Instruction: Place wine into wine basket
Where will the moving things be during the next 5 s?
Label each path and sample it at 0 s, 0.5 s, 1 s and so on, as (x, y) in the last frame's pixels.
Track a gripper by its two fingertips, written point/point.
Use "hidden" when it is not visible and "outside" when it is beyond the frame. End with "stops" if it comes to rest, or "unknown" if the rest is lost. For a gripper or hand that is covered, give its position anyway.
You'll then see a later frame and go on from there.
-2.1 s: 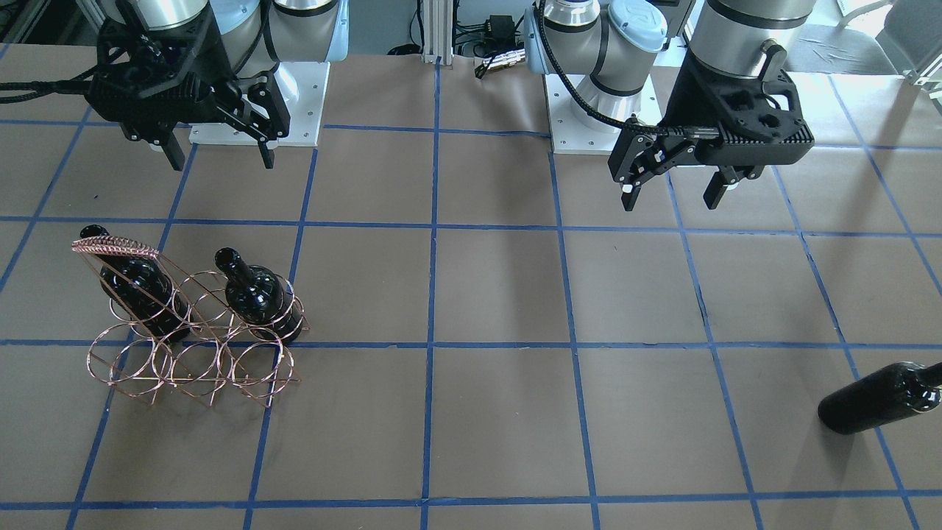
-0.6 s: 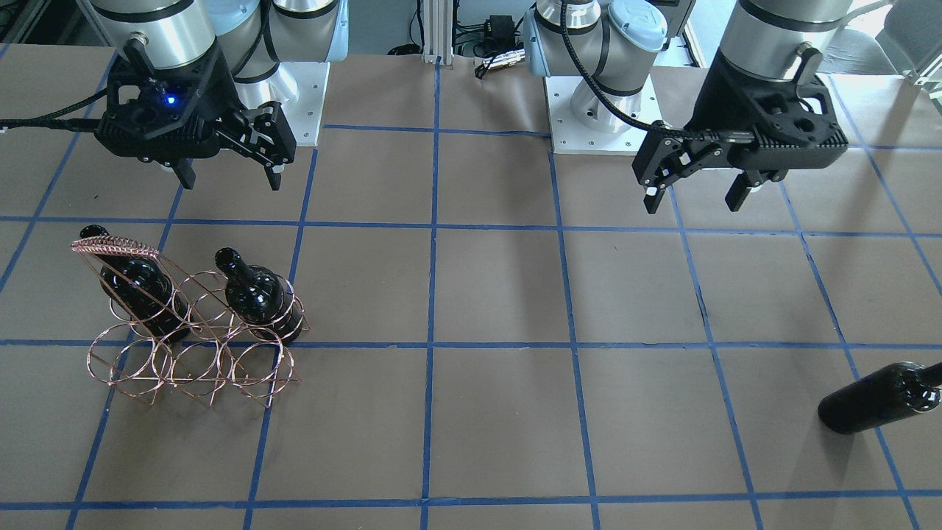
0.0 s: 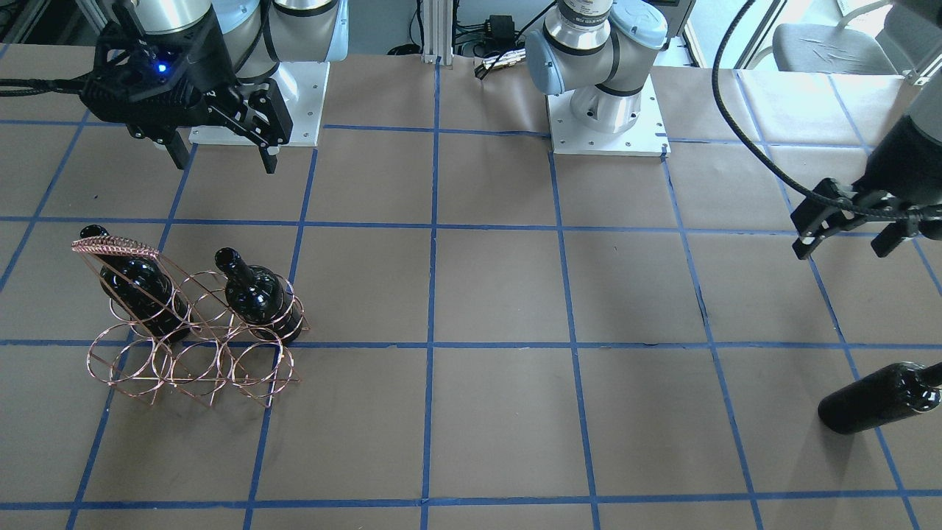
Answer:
black wine bottle: (883, 397) (883, 397) (883, 397) (883, 397) (882, 395) (882, 393) (880, 382) (869, 368) (774, 327) (664, 289) (560, 253)
robot's left gripper: (872, 252)/(800, 254) outside/(906, 308) outside/(940, 366) outside outside/(926, 386) outside/(928, 378) outside/(928, 372) outside/(922, 351) (832, 306)/(811, 307) (687, 253)/(666, 257) (592, 224)/(572, 229)

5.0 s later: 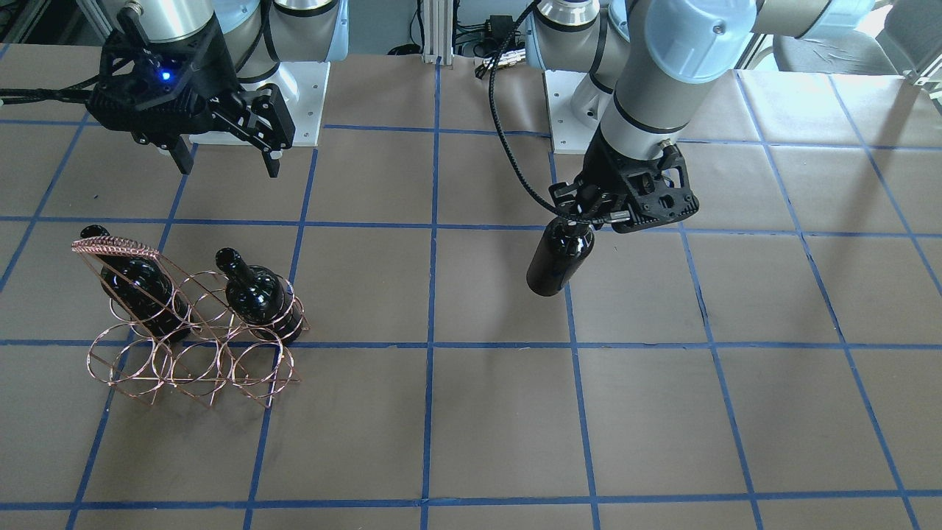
robot's left gripper: (595, 225)/(575, 230) (581, 226)/(561, 230) (581, 234)/(562, 238) (584, 233)/(562, 238) (618, 228)/(562, 242) (730, 221)/(667, 230) (785, 195)/(717, 201) (818, 174)/(751, 183) (828, 167)/(760, 177) (836, 160)/(767, 171) (836, 159)/(768, 171)
robot's right gripper: (274, 172)/(194, 168) (275, 172)/(195, 169) (272, 171)/(192, 167) (274, 170)/(194, 166) (269, 173)/(188, 169) (258, 174)/(176, 166) (367, 156)/(293, 153) (499, 156)/(431, 156) (588, 173)/(523, 173) (597, 187)/(535, 189) (599, 198)/(538, 203)

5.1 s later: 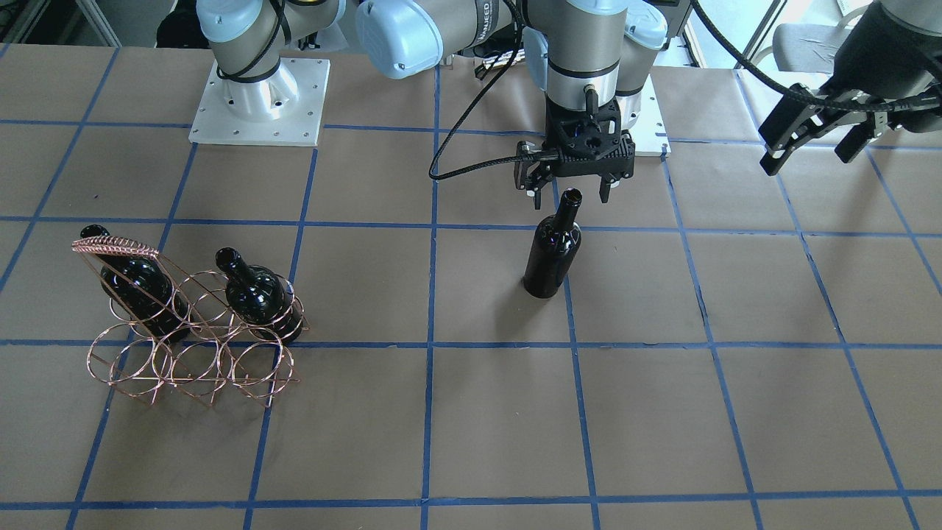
black wine bottle: (553, 252) (556, 250) (559, 249) (562, 247) (432, 226) (297, 204) (238, 216) (203, 238) (178, 256) (177, 263) (181, 269)
robot's left gripper: (836, 159)/(768, 171) (837, 159)/(768, 171) (837, 160)/(769, 171) (837, 160)/(769, 172) (837, 160)/(769, 172) (837, 160)/(769, 172) (837, 161)/(768, 172) (800, 162)/(733, 175) (695, 155)/(629, 171) stops
robot's right gripper: (600, 201)/(539, 206) (598, 206)/(541, 211) (586, 210)/(551, 213) (580, 208)/(558, 210) (510, 180)/(486, 181) (306, 151)/(279, 151) (186, 135)/(158, 136) (145, 169)/(114, 170) (141, 204)/(112, 205) (139, 212)/(110, 213) (148, 218)/(119, 220)

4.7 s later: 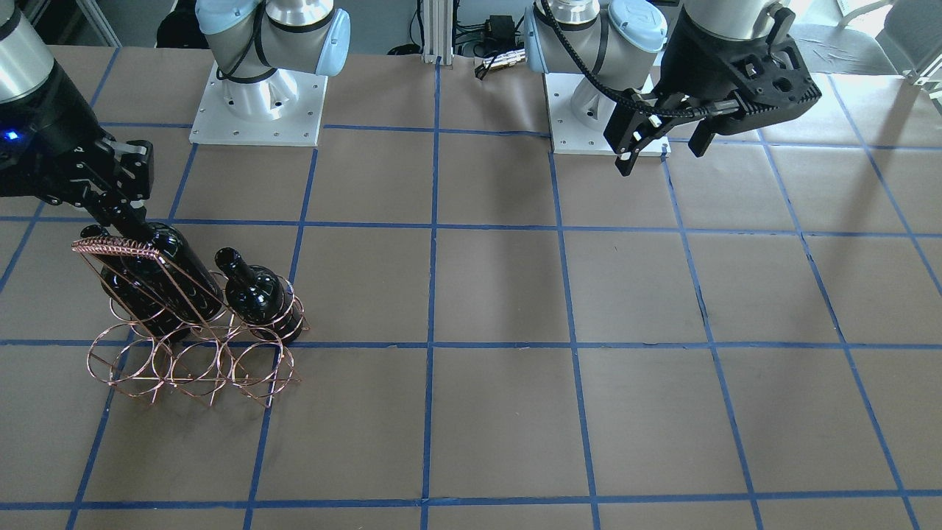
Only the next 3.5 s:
black wine bottle: (177, 265) (184, 272) (191, 278) (195, 282) stops
robot's right gripper: (141, 215)/(111, 217) (155, 222)/(127, 224) (165, 236)/(138, 238) (173, 243)/(147, 244) (178, 244)/(153, 244) (179, 241)/(127, 239) (198, 203)/(118, 199) (264, 170)/(182, 167)

